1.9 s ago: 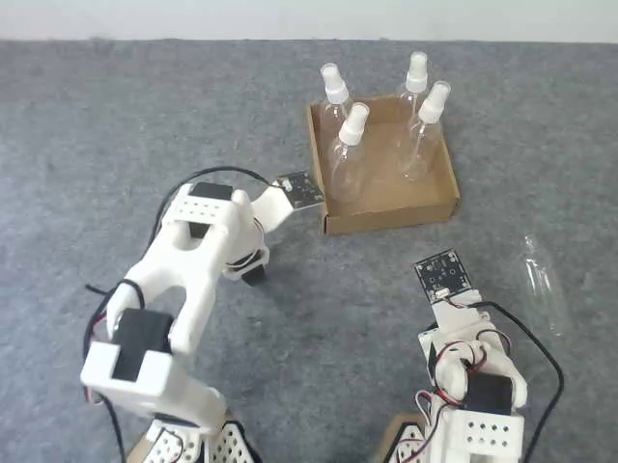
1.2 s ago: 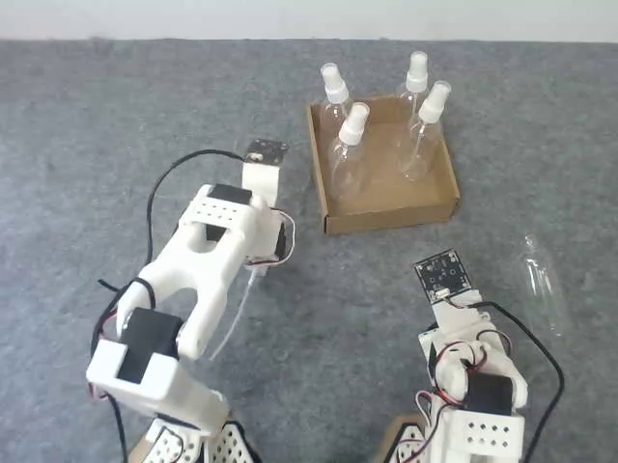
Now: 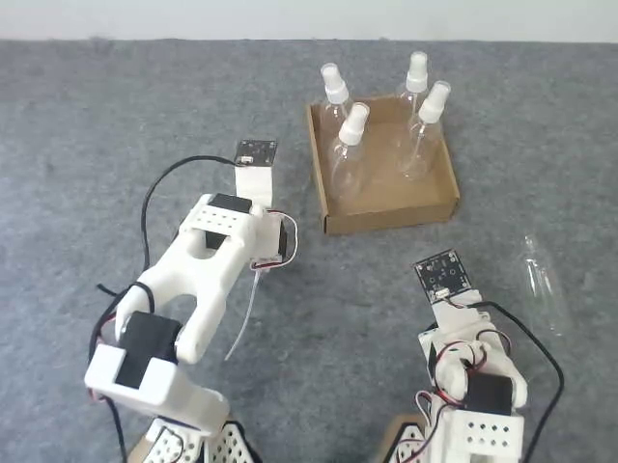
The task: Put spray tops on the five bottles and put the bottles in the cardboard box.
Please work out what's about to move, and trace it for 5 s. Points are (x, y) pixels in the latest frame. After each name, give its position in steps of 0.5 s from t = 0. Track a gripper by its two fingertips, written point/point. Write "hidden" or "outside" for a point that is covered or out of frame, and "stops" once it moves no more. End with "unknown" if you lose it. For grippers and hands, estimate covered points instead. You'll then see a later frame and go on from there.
white spray top with tube: (256, 278) (255, 278) (242, 268) (238, 262) (233, 257) (237, 268) stops
left gripper: (244, 256)/(276, 258) (251, 256)/(271, 258) (242, 241)/(262, 245) (235, 235)/(254, 239) (227, 229)/(246, 232) (229, 246)/(248, 249) stops
right gripper: (436, 322)/(445, 319) (436, 322)/(445, 319) (436, 322)/(445, 319) (436, 322)/(445, 319) (436, 322)/(445, 319) (436, 322)/(445, 319) (466, 295)/(510, 267) (500, 277)/(558, 260) (514, 270)/(570, 270) (505, 278)/(560, 284) (502, 265)/(552, 270)

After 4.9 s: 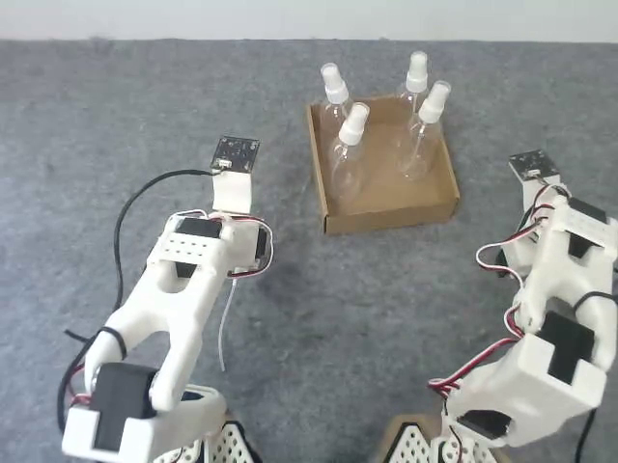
white spray top with tube: (237, 272) (237, 268) (172, 198) (149, 167) (147, 144) (193, 150) (223, 188) (245, 200) (250, 202) (255, 204) (257, 208)
clear plastic bottle: hidden hidden (326, 224) hidden (257, 276) (259, 275) (263, 281) (263, 254) (265, 252) stops
left gripper: (230, 250)/(249, 253) (230, 245)/(249, 248) (159, 154)/(190, 153) (124, 123)/(156, 120) (118, 102)/(149, 97) (170, 108)/(199, 105) (204, 156)/(231, 155) (229, 168)/(255, 170) (220, 161)/(244, 163) (212, 153)/(232, 155) (214, 161)/(233, 164)
right gripper: (503, 273)/(555, 279) (496, 234)/(541, 234) (314, 238)/(340, 209) (260, 274)/(288, 244) (233, 282)/(263, 251) (231, 280)/(260, 242) (238, 289)/(266, 251) (241, 274)/(270, 229) (243, 263)/(274, 224) (244, 252)/(278, 220) (244, 248)/(279, 219)

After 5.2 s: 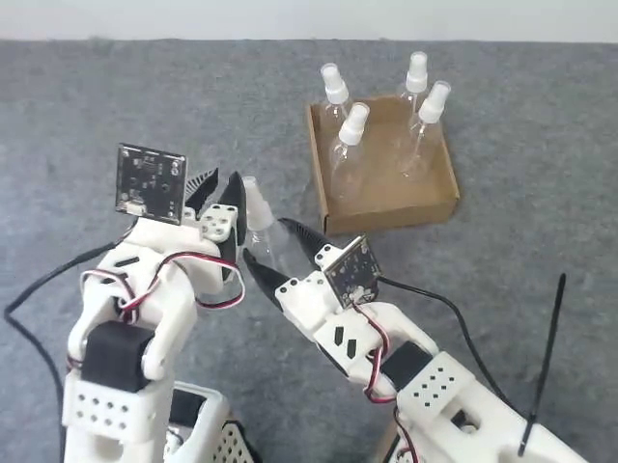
white spray top with tube: (258, 209) (258, 209) (257, 209) (279, 182) (301, 154) (268, 119) (278, 147) (331, 138) (408, 102) (407, 108) (400, 122)
clear plastic bottle: (267, 253) (267, 253) (267, 253) (290, 226) (312, 199) (283, 165) (289, 194) (338, 183) (402, 143) (399, 147) (393, 160)
left gripper: (217, 168)/(237, 172) (225, 158)/(243, 162) (247, 176)/(265, 183) (227, 185)/(261, 192) (208, 194)/(258, 201) (249, 218)/(305, 247) (250, 218)/(309, 252) (241, 215)/(296, 233) (222, 209)/(230, 210) (216, 203)/(223, 203) (216, 203)/(223, 203)
right gripper: (243, 249)/(279, 219) (245, 253)/(278, 222) (245, 253)/(279, 222) (264, 224)/(301, 197) (283, 195)/(323, 172) (255, 167)/(298, 146) (257, 190)/(304, 168) (310, 175)/(356, 159) (379, 128)/(424, 123) (377, 129)/(421, 127) (373, 145)/(415, 141)

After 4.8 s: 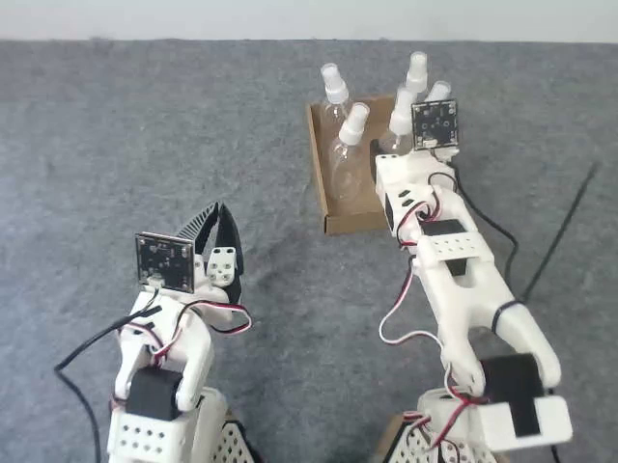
white spray top with tube: (401, 119) (399, 127) (400, 127) (401, 134) (405, 128) (413, 107) (415, 101) (409, 111) (403, 121) (402, 127) (402, 127)
clear plastic bottle: (394, 157) (392, 165) (392, 165) (392, 171) (393, 165) (399, 145) (400, 140) (396, 149) (392, 158) (392, 164) (392, 164)
right gripper: (374, 141)/(416, 138) (373, 150)/(414, 147) (374, 150)/(414, 147) (374, 155)/(414, 153) (376, 152)/(416, 151) (380, 133)/(422, 134) (380, 128)/(422, 128) (377, 138)/(418, 137) (373, 148)/(414, 145) (374, 154)/(414, 151) (374, 154)/(416, 151)

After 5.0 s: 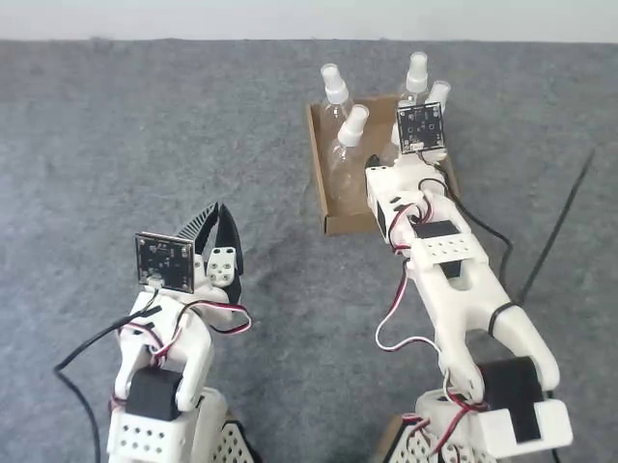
white spray top with tube: (402, 127) (416, 119) (402, 125) (387, 131) (381, 133) (381, 133) hidden hidden (381, 133) hidden hidden
clear plastic bottle: (392, 164) (398, 159) (390, 167) (382, 174) (379, 177) (379, 177) (379, 177) (379, 177) (379, 177) hidden hidden
clear bottle with white sprayer: (411, 102) (411, 102) (415, 96) (418, 90) (417, 93) (414, 98) (414, 101) stops
right gripper: (374, 154)/(416, 151) (375, 154)/(431, 151) (392, 147)/(439, 145) (408, 141)/(448, 139) (397, 153)/(431, 150) (376, 171)/(406, 165) (371, 175)/(402, 170) (373, 174)/(407, 170) (374, 172)/(408, 167) (365, 184)/(397, 177) (363, 186)/(396, 179)

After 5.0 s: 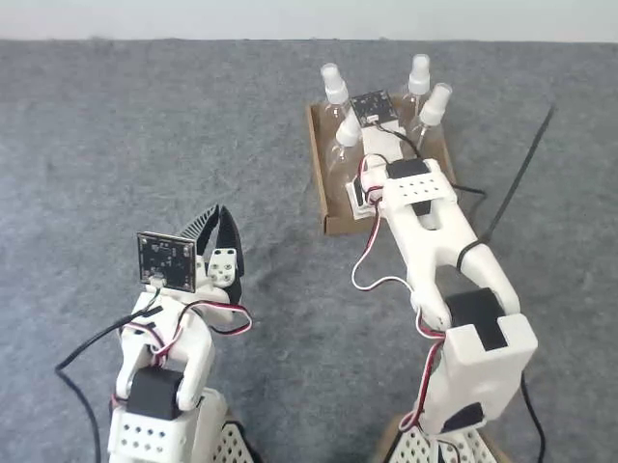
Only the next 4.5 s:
white spray top with tube: hidden hidden hidden (371, 138) (374, 137) (379, 137) (383, 137) stops
right gripper: (363, 186)/(396, 179) (363, 186)/(395, 179) (365, 186)/(395, 179) (369, 184)/(397, 177) (376, 180)/(403, 173) (380, 176)/(409, 168) (385, 172)/(414, 164) (386, 177)/(420, 171) (400, 182)/(432, 176) (406, 203)/(439, 196)

